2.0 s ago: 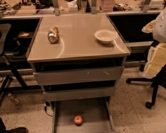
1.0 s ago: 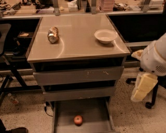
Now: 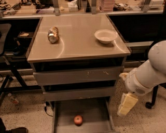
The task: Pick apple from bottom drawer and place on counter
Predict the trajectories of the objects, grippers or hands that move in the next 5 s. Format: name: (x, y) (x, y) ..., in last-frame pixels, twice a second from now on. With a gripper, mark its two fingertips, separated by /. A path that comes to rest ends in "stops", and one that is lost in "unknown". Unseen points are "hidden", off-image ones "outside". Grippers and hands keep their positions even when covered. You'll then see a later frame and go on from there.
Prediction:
gripper with yellow padded fingers: (120, 115)/(120, 76) (114, 116)/(115, 80) (107, 117)/(110, 85) (102, 119)/(105, 89) (99, 122)/(102, 95) (96, 126)/(99, 100) (91, 129)/(92, 105) (87, 129)/(88, 107) (87, 130)/(88, 108) (81, 127)/(83, 106) (78, 126)/(81, 106)

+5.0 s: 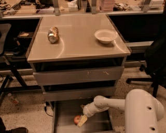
gripper with yellow padded fingers: (78, 126)/(81, 106) (80, 127)/(81, 107) (80, 128)/(82, 108) (79, 128)/(81, 109) (78, 128)/(80, 110) (77, 129)/(79, 110) (75, 128)/(78, 112) (75, 125)/(75, 116) stops

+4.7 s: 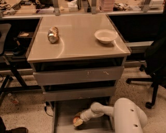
red apple: (77, 121) (78, 120) (79, 121) (80, 122) (80, 119) (80, 114) (80, 106) (81, 100) (82, 98) (83, 89) (83, 82)
gripper with yellow padded fingers: (74, 126)/(75, 116) (75, 125)/(76, 115) (76, 126)/(78, 115) (77, 127)/(79, 116) (76, 124)/(79, 113) (75, 119)/(78, 108) (75, 112)/(79, 100) (75, 106)/(80, 94) (76, 104)/(81, 91) (77, 96)/(82, 82) (77, 89)/(82, 75)

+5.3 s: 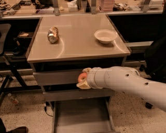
red apple: (84, 79) (85, 65) (84, 46) (82, 42) (79, 36) (77, 36) (75, 36) (76, 39) (76, 41) stops
gripper with yellow padded fingers: (77, 86)/(83, 71) (78, 72)/(84, 57) (78, 54)/(84, 37) (76, 50)/(82, 34) (73, 43)/(78, 28) (72, 42)/(76, 28) (70, 41)/(74, 28) (71, 44)/(74, 31) (72, 46)/(74, 32) stops

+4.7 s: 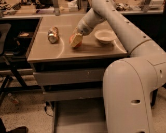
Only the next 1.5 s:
gripper with yellow padded fingers: (71, 46)/(73, 32) (71, 46)/(73, 32) (72, 48)/(74, 30) (73, 50)/(75, 28)

